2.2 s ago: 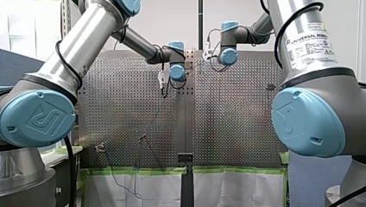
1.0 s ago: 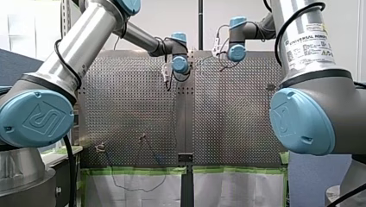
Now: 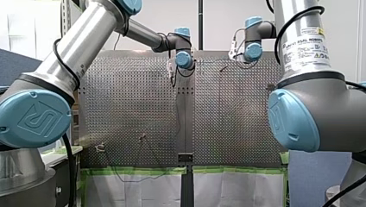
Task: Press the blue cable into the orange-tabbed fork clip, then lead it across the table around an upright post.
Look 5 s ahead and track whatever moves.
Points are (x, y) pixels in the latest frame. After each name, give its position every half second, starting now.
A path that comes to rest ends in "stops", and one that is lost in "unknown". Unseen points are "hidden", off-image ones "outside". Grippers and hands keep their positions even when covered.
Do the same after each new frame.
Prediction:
blue cable: (172, 127) (177, 127) (177, 127) (178, 127) (178, 125) (181, 120) (183, 116) (185, 113) (188, 114) (191, 118) (191, 120)
robot's left gripper: (192, 65) (196, 68) (199, 79) (199, 84) stops
robot's right gripper: (247, 58) (253, 62) (251, 82) (249, 99) (250, 113) (256, 126) (265, 140) (274, 153) (280, 170) (281, 189) (279, 191)

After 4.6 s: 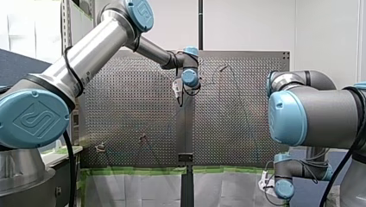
blue cable: (191, 118) (191, 120) (188, 130) (186, 139) (185, 138) (184, 136) (184, 130) (182, 161) (174, 188) (172, 192) (172, 192)
robot's left gripper: (197, 85) (197, 85) (196, 86) (196, 86) (200, 76) (205, 77) (207, 68) (216, 58) (218, 58) (220, 58) (217, 69)
robot's right gripper: (280, 191) (279, 191) (281, 192) (282, 193) (277, 186) (275, 180) stops

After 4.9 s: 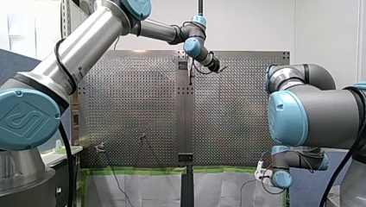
blue cable: (172, 192) (172, 192) (172, 192) (172, 192) (172, 192) (172, 190) (174, 186) (175, 183) (176, 177) (176, 170) (179, 163)
robot's left gripper: (218, 68) (211, 71) (207, 58) (207, 56) (207, 56) (207, 57) (207, 59) (205, 72) (204, 72) (203, 73) (206, 73)
robot's right gripper: (273, 180) (273, 180) (272, 180) (272, 180) (272, 180) (271, 179) (264, 164) (262, 148) (257, 133) (254, 114) (257, 95)

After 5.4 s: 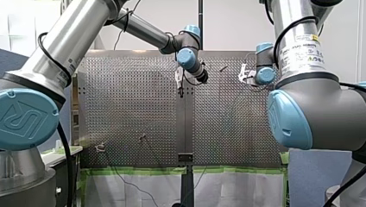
blue cable: (183, 159) (186, 153) (190, 156) (189, 156) (186, 156) (179, 154) (179, 154) (175, 154) (174, 153) (178, 147) (179, 142)
robot's left gripper: (205, 78) (205, 78) (211, 78) (214, 78) (220, 74) (223, 80) (216, 81) (211, 77) (208, 77) (209, 66) (210, 56)
robot's right gripper: (255, 81) (255, 63) (256, 67) (253, 65) (247, 62) (240, 59) (236, 57) (234, 56) (233, 55) (236, 53) (242, 52)

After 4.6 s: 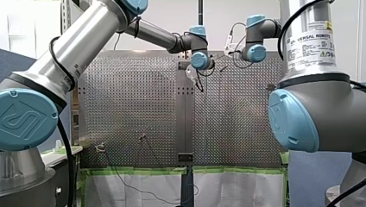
blue cable: (178, 146) (179, 141) (179, 136) (180, 131) (180, 129) (181, 125) (182, 123) (184, 120) (186, 117) stops
robot's left gripper: (211, 63) (211, 57) (210, 62) (207, 72) (205, 77) (203, 78) (203, 78) (202, 79) stops
robot's right gripper: (237, 53) (243, 54) (248, 64) (250, 79) (250, 97) (253, 114) (257, 128) (259, 142) (264, 156) (268, 159) (269, 161)

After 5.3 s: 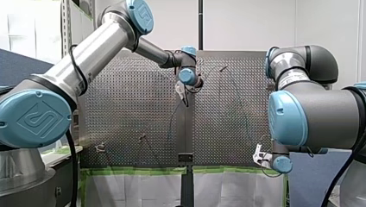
robot's left gripper: (200, 83) (200, 88) (197, 92) (197, 89) (201, 74) (213, 56) (213, 57) (210, 58) (207, 61) (208, 61) (211, 75)

